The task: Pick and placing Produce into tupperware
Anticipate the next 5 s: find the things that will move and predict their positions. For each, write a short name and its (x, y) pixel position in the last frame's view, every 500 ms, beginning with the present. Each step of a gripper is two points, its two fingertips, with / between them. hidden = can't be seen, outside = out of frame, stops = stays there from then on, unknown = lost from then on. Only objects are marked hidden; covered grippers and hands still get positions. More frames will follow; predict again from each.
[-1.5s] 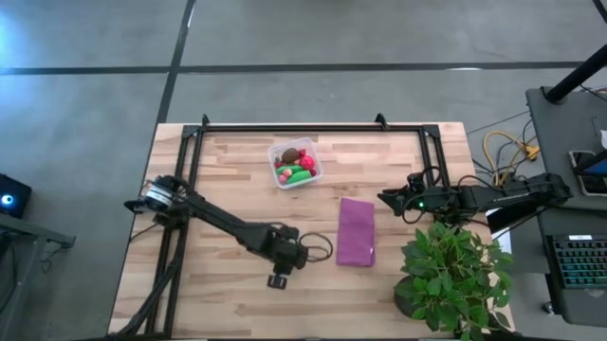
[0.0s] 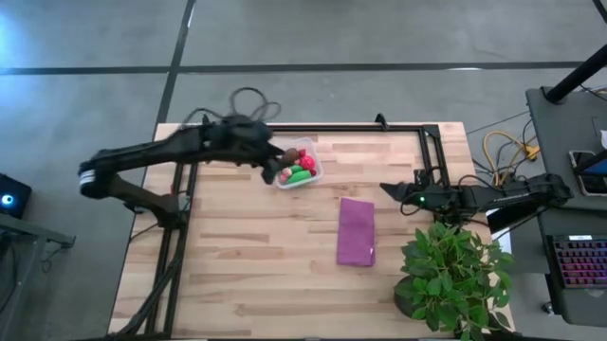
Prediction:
robot's left gripper: (284, 151)/(291, 161) (293, 168)/(294, 180) (263, 165)/(261, 177) (233, 166)/(233, 177) (233, 176)/(233, 186) (238, 179)/(241, 189) (240, 181)/(243, 191) stops
robot's right gripper: (380, 184)/(384, 185) (400, 204)/(390, 196) (396, 207)/(389, 196) (410, 179)/(405, 168) (403, 177)/(399, 167) (385, 179)/(386, 173) stops

